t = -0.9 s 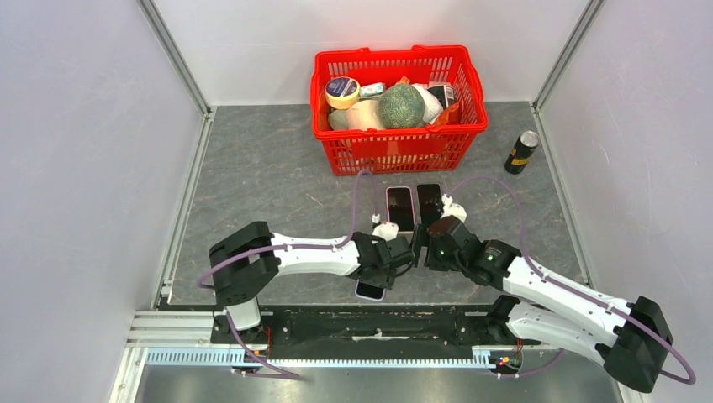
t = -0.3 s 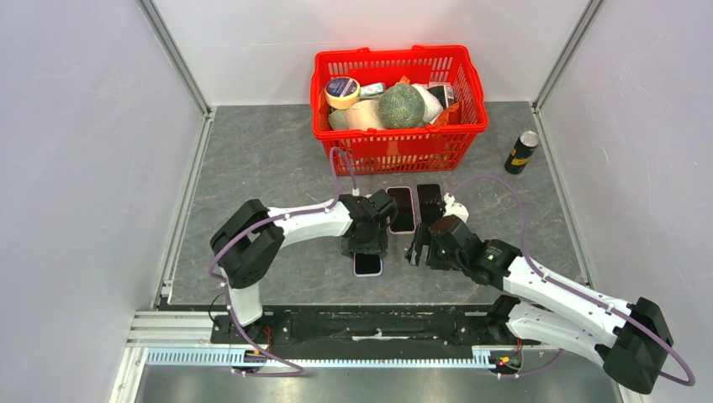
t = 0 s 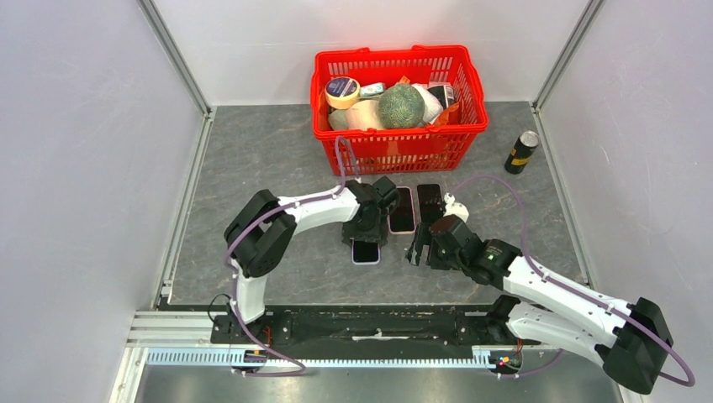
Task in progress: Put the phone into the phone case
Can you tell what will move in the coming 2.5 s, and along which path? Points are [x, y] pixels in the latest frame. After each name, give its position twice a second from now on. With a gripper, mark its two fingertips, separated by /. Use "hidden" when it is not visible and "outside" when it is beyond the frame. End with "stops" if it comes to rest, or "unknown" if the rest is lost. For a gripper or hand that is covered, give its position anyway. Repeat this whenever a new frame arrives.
phone with lavender edge: [365, 239] [365, 221] [363, 209] stops
robot's left gripper: [354, 243]/[377, 244] [353, 215]/[376, 217] [351, 214]/[376, 215] [346, 210]/[372, 210] [341, 210]/[368, 210] [330, 232]/[358, 235]

